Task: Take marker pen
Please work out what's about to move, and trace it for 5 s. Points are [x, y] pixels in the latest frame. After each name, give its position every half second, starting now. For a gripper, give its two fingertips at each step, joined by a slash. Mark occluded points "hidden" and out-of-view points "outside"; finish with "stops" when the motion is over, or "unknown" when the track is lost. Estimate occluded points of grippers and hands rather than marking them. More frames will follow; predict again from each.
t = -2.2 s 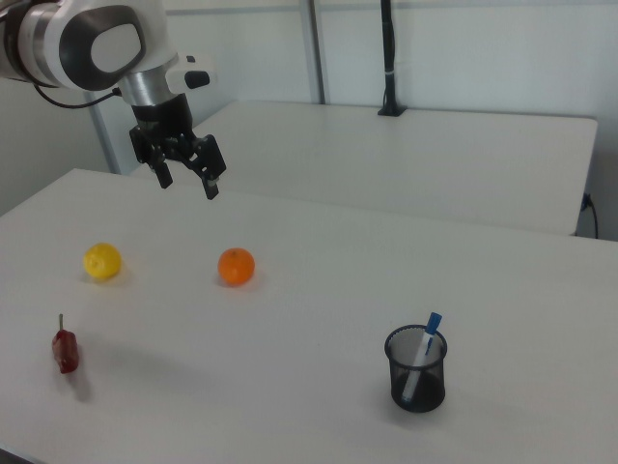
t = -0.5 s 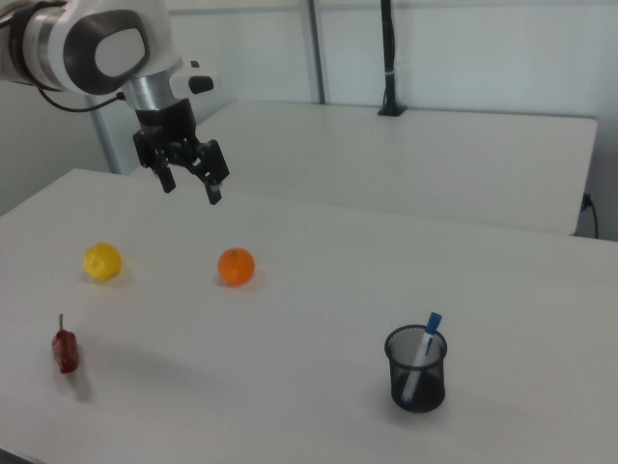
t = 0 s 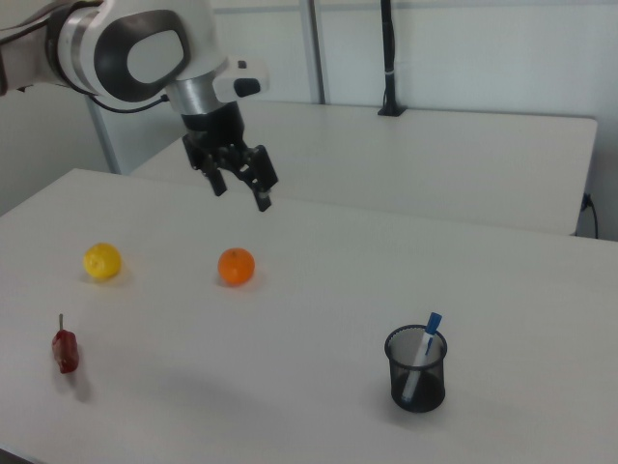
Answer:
blue and white marker pen: [421, 358] [421, 358] [421, 358] [421, 358] [421, 358] [420, 358] [423, 344] [429, 320] [408, 293] [334, 263] [263, 236]
gripper: [264, 209]/[224, 196] [346, 218]/[303, 204] [413, 257]/[368, 243] [436, 295]/[396, 282] [445, 313]/[413, 303] [451, 325]/[425, 318] [443, 325]/[435, 323] [447, 300]/[438, 298] [446, 241]/[437, 239] [380, 204]/[371, 202] [283, 198]/[274, 195]

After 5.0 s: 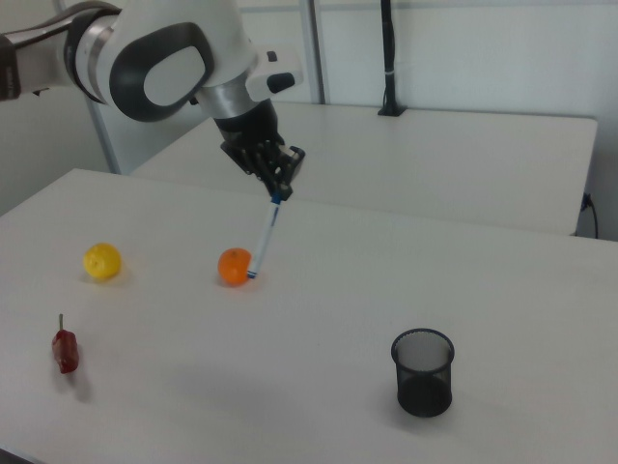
blue and white marker pen: [265, 235] [237, 257] [209, 278] [208, 293] [213, 303] [200, 303] [186, 302] [184, 302] [186, 302] [190, 304] [195, 305]
gripper: [289, 197]/[281, 195] [228, 216]/[220, 213] [222, 250]/[215, 247] [235, 267]/[228, 265] [236, 281]/[229, 278] [238, 289]/[222, 284] [247, 285]/[211, 273] [227, 248]/[187, 236] [202, 218]/[163, 202] [185, 195]/[145, 178] [195, 185]/[154, 170]

